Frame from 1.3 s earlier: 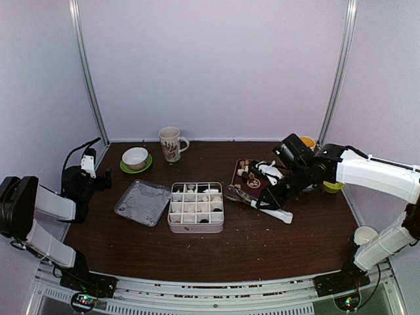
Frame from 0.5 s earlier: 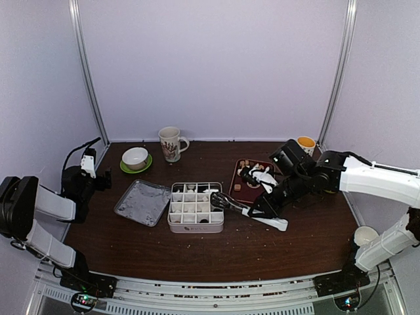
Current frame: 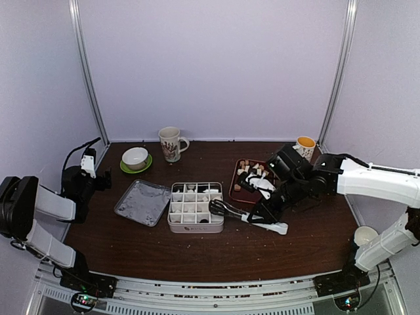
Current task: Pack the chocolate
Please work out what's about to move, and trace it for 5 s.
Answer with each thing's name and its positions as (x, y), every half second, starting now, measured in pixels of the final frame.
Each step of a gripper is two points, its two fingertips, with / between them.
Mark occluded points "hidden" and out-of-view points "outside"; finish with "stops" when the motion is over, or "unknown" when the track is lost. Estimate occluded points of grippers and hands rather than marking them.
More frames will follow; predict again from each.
white-handled metal tongs: (248, 217) (248, 218) (248, 218) (247, 219) (248, 214) (252, 205) (261, 193) (270, 190) (276, 189) (280, 190) (281, 187)
dark chocolate piece: (215, 207) (215, 209) (215, 212) (215, 216) (215, 220) stops
robot's right gripper: (249, 221)/(252, 216) (242, 221)/(245, 216) (245, 220)/(249, 215) (247, 223)/(251, 215) (247, 221)/(252, 214) (251, 206)/(257, 199) (260, 193)/(267, 188) (270, 188)/(277, 185) (278, 190)/(286, 187) stops

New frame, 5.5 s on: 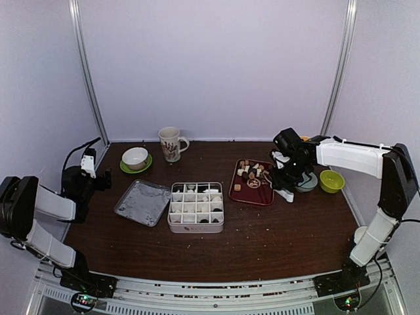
white-handled metal tongs: (277, 186) (271, 182) (267, 180) (267, 180) (271, 179) (268, 187) (254, 199) (238, 206) (235, 202) (219, 199) (214, 206)
robot's right gripper: (274, 186)/(280, 185) (267, 182)/(275, 180) (264, 180)/(271, 178) (265, 180)/(271, 178) (267, 178)/(272, 177) (267, 187)/(272, 185) (253, 200)/(257, 198) (238, 209)/(242, 205) (235, 201)/(238, 199) (218, 198)/(222, 197) (212, 204)/(217, 204)

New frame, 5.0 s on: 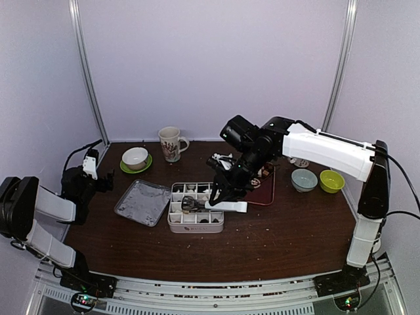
white-handled metal tongs: (214, 206) (216, 204) (217, 201) (227, 194) (245, 171) (264, 175) (270, 182) (270, 193) (265, 196) stops
robot's left gripper: (93, 164)/(114, 169) (94, 164)/(115, 169) (94, 164)/(115, 169) (94, 164)/(115, 169) (94, 164)/(115, 169) (94, 164)/(115, 169) (94, 164)/(115, 169) (89, 166)/(110, 169) (84, 159)/(106, 161) (86, 171)/(106, 168) (104, 190)/(117, 188)
robot's right gripper: (211, 204)/(217, 204) (213, 207)/(220, 207) (211, 204)/(219, 204) (222, 192)/(229, 191) (239, 167)/(245, 166) (262, 167)/(268, 165) (266, 178)/(272, 176) (267, 193)/(273, 191) (261, 194)/(269, 191) (255, 194)/(269, 189) (252, 188)/(268, 183)

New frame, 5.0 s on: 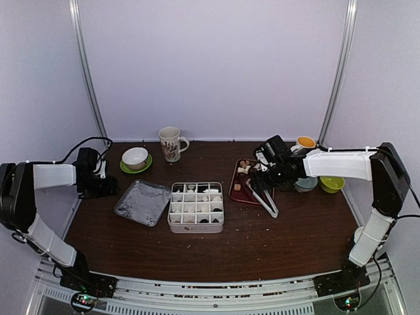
tin lid with rabbit picture: (143, 202) (143, 202) (144, 196) (140, 187) (135, 164) (147, 163) (163, 169) (176, 173) (186, 176) (188, 176) (187, 180)
robot's left gripper: (108, 192)/(121, 190) (118, 199)/(127, 199) (122, 201)/(122, 201) (117, 187)/(117, 187) (108, 168)/(108, 168) (120, 163)/(120, 163) (136, 173)/(136, 173) (150, 175)/(150, 175) (157, 175)/(157, 175) stops
robot's right gripper: (252, 184)/(268, 180) (251, 172)/(266, 167) (252, 168)/(267, 163) (251, 165)/(265, 159) (236, 157)/(256, 145) (241, 135)/(261, 114) (231, 176)/(243, 137) (231, 181)/(236, 145) (226, 189)/(226, 162) (212, 192)/(210, 178) (207, 190)/(206, 185)

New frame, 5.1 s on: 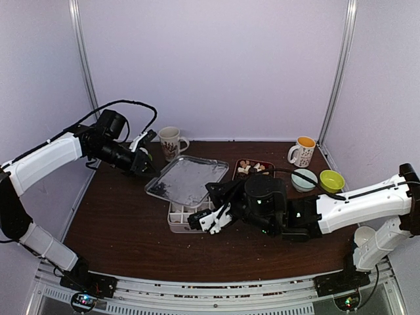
tin lid with rabbit picture: (187, 181) (186, 177) (183, 165) (196, 156) (190, 161) (170, 173) (177, 190) (182, 193) (184, 195) (187, 197) (191, 198)
robot's left gripper: (158, 175)/(161, 175) (143, 149)/(154, 151) (108, 118)/(126, 124) (102, 125)/(123, 126) (105, 138)/(127, 137) (118, 161)/(139, 161) (136, 188)/(152, 188) (147, 199)/(160, 198) (156, 204)/(166, 201) (164, 207)/(173, 203) (170, 209)/(178, 206)
robot's right gripper: (207, 190)/(206, 187) (208, 191)/(207, 188) (207, 186)/(207, 182) (212, 177)/(213, 174) (197, 151)/(198, 150) (182, 161)/(182, 161) (186, 177)/(186, 178) (195, 180)/(195, 180) (198, 182)/(198, 183) (205, 182)/(207, 184) (213, 189)/(217, 191)

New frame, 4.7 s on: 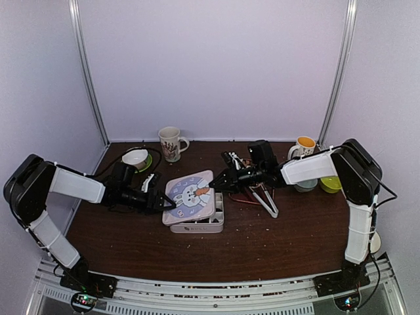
tin lid with rabbit picture: (190, 198) (192, 199) (194, 200) (196, 201) (197, 201) (199, 201) (199, 203) (199, 205) (199, 205) (200, 206) (203, 209)
pink tin with compartments: (197, 207) (197, 207) (198, 207) (198, 207) (199, 207) (199, 207) (199, 209) (199, 212) (199, 212) (199, 212) (202, 216)
robot's left gripper: (168, 209)/(176, 206) (171, 209)/(179, 206) (173, 209)/(181, 206) (172, 204)/(181, 202) (170, 202)/(177, 200) (173, 205)/(177, 203) (174, 203)/(178, 202) (176, 202)/(180, 201) (176, 202)/(180, 202) (176, 203)/(180, 202) (180, 202)/(184, 201)
robot's right gripper: (210, 185)/(212, 187) (215, 191)/(220, 194) (218, 191)/(228, 194) (218, 196)/(233, 199) (215, 196)/(227, 199) (216, 199)/(224, 202) (219, 205)/(225, 207) (220, 223)/(224, 225) (221, 224)/(225, 226) (221, 227)/(224, 229) (225, 233)/(229, 234)

